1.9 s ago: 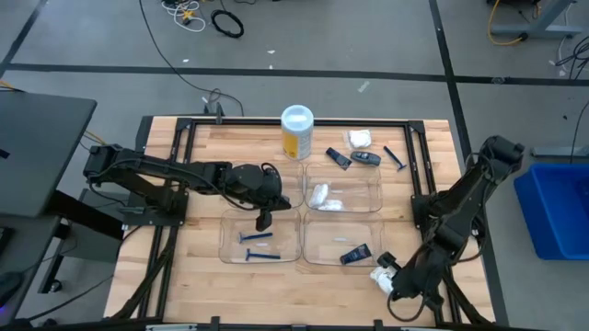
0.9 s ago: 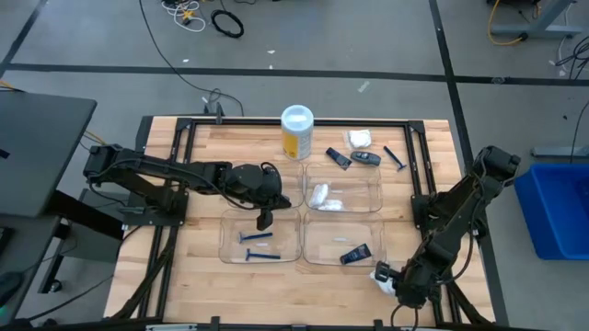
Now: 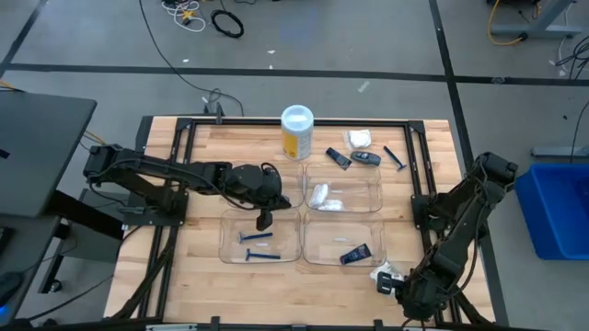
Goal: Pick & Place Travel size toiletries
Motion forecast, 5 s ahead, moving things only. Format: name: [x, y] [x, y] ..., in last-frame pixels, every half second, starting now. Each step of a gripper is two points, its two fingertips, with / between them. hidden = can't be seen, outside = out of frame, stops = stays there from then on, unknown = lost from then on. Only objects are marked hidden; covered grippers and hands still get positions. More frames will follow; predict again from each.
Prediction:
robot's right gripper: [401, 303]/[399, 303] [393, 308]/[391, 307] [387, 307]/[384, 306] [395, 306]/[383, 302] [398, 296]/[383, 293] [395, 296]/[384, 295] [392, 298]/[385, 297] [390, 300]/[386, 299] stops

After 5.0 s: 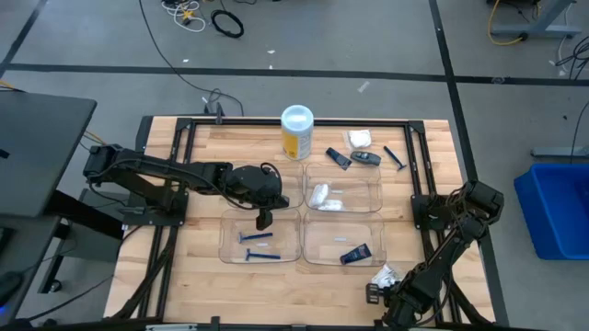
white plastic packet: [387, 279] [389, 285] [392, 290] [395, 296] [390, 294] [375, 280] [359, 256] [347, 224] [344, 205] [343, 190] [345, 181]
robot's left gripper: [288, 204]/[288, 205] [288, 204]/[288, 205] [288, 206]/[288, 206] [286, 209]/[286, 210] [277, 203]/[277, 203] [275, 204]/[275, 204] [275, 204]/[275, 204] [276, 202]/[276, 202] [278, 199]/[278, 199] [279, 196]/[279, 196] [279, 193]/[279, 193]
robot's right gripper: [389, 302]/[389, 302] [389, 310]/[389, 310] [391, 312]/[391, 312] [395, 315]/[395, 315] [383, 309]/[382, 309] [352, 287]/[352, 287] [335, 260]/[335, 260] [334, 231]/[334, 231] [334, 205]/[334, 205] [334, 182]/[334, 182] [337, 162]/[337, 162]

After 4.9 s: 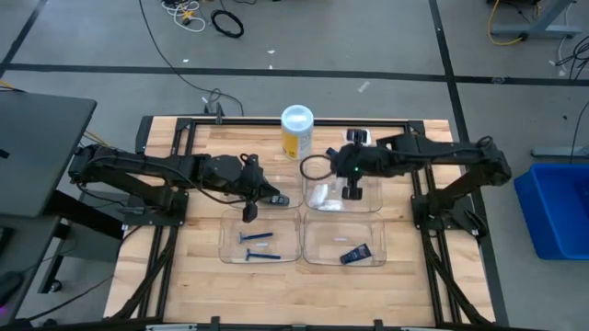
white plastic packet: [345, 181] [347, 180] [347, 188] [347, 193] stops
robot's left gripper: [279, 193]/[279, 193] [279, 192]/[279, 192] [279, 191]/[279, 191] [279, 189]/[279, 189] [279, 184]/[279, 187] [278, 175]/[278, 177] [280, 174]/[280, 175] [282, 168]/[283, 169] [277, 163]/[277, 164] [255, 156]/[255, 157] [249, 154]/[249, 154]
robot's right gripper: [336, 164]/[336, 164] [339, 165]/[339, 165] [347, 180]/[347, 180] [347, 182]/[347, 182] [345, 183]/[345, 180] [343, 188]/[343, 176] [336, 187]/[338, 174] [334, 181]/[336, 170] [338, 175]/[339, 169] [349, 164]/[349, 161] [357, 152]/[358, 149]

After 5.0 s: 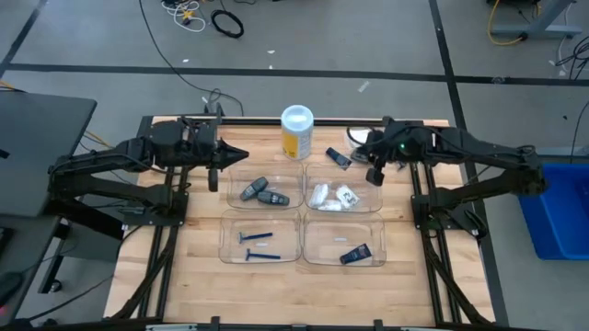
robot's right gripper: [357, 152]/[358, 149] [375, 135]/[376, 134] [381, 138]/[382, 137] [376, 146]/[376, 145] [369, 136]/[369, 136] [355, 128]/[355, 128] [340, 133]/[340, 133] [331, 136]/[331, 136] [328, 143]/[331, 139] [325, 147]/[332, 136] [326, 152]/[334, 141]

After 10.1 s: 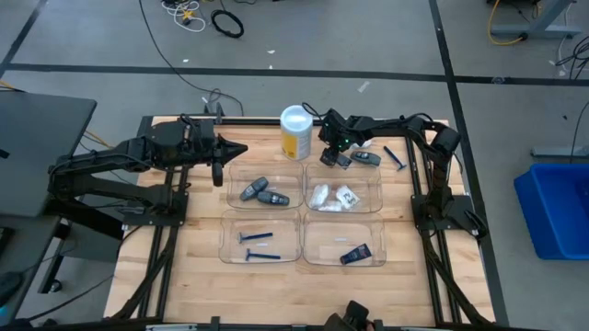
dark blue tube: [339, 158] [341, 157] [342, 156] [344, 156] [346, 149] [348, 142] [352, 138] [347, 143] [340, 165] [338, 189] [340, 208]
robot's right gripper: [326, 155]/[332, 145] [328, 154]/[332, 148] [329, 154]/[332, 148] [330, 154]/[333, 149] [331, 147]/[334, 141] [331, 139]/[335, 132] [336, 131]/[339, 124] [333, 141]/[336, 134] [328, 164]/[329, 156] [327, 193]/[325, 184] [330, 213]/[327, 204]

